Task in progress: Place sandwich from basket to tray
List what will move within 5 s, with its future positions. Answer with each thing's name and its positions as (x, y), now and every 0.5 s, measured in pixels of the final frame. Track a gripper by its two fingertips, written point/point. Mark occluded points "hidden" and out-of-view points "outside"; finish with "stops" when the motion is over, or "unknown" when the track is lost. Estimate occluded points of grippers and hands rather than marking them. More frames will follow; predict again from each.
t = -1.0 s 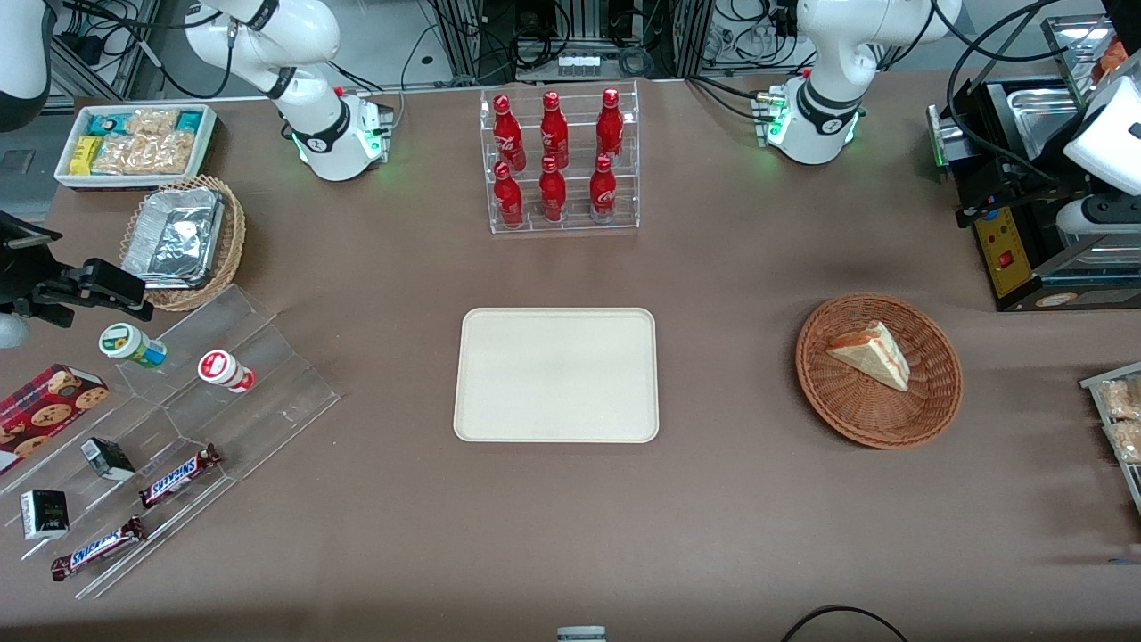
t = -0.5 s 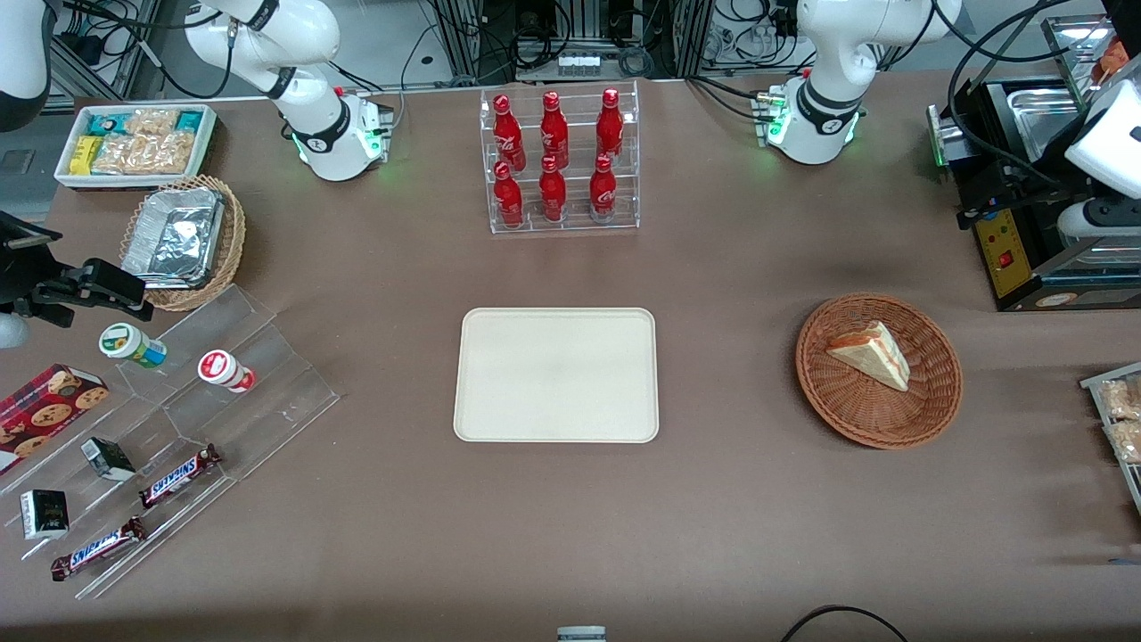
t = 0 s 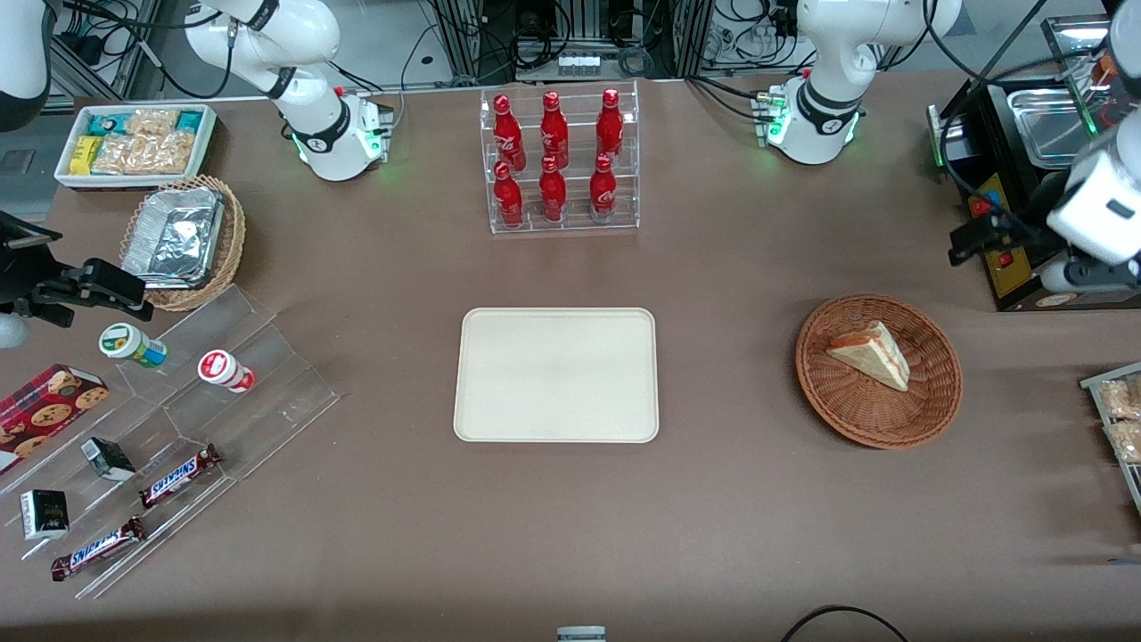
triangular sandwich: (872, 353) (872, 353) (872, 353) (872, 353) (872, 353) (872, 353) (872, 356) (843, 366) (779, 377) (678, 395) (621, 383)
gripper: (955, 261)/(1026, 256) (925, 328)/(985, 310) (894, 361)/(936, 329) (882, 362)/(911, 324) (870, 363)/(897, 326) (865, 364)/(887, 331) (869, 357)/(878, 343) (860, 356)/(870, 345) (774, 361)/(785, 355) (667, 370)/(676, 368) (612, 358)/(623, 358)

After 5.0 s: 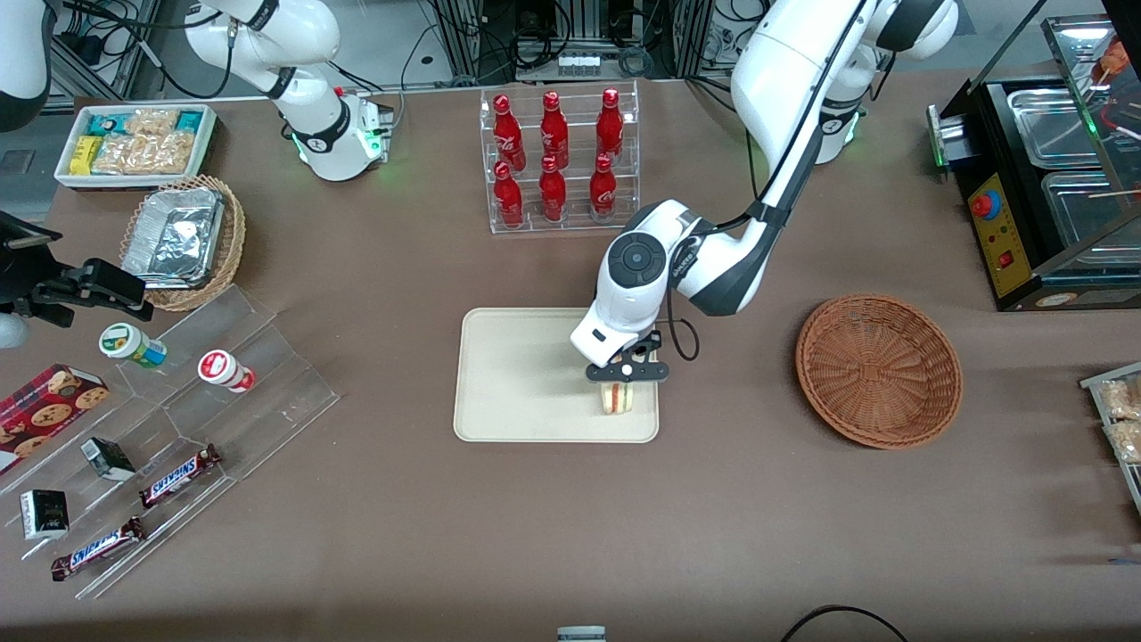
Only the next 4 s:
gripper: (612, 359)/(623, 358) (615, 362)/(627, 363) (611, 365)/(627, 365) (603, 362)/(629, 363) (589, 365)/(638, 368) (651, 353)/(707, 351) (735, 339)/(794, 334) (828, 307)/(891, 305) (879, 277)/(945, 272)

